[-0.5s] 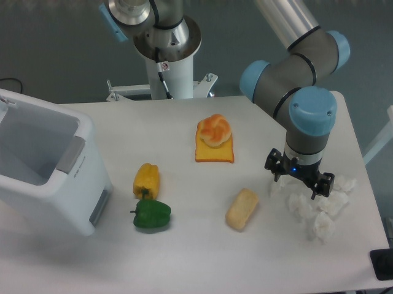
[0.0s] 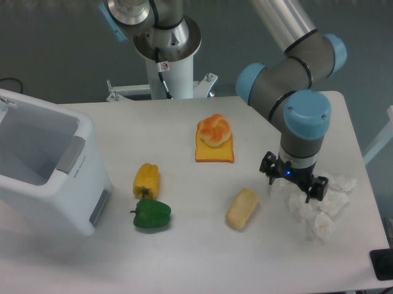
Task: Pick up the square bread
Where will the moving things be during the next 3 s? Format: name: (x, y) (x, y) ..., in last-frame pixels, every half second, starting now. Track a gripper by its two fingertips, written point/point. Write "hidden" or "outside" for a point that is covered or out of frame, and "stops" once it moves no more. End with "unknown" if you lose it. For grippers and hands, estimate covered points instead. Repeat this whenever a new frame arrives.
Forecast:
pale rectangular bread: (242, 209) (242, 209) (242, 209) (241, 209) (241, 213) (250, 219) (259, 221)
gripper: (308, 198)/(274, 181) (273, 209)/(243, 191) (263, 211)/(235, 193) (253, 209)/(226, 191) (248, 207)/(234, 198) (254, 211)/(249, 208) (279, 214)/(272, 210)

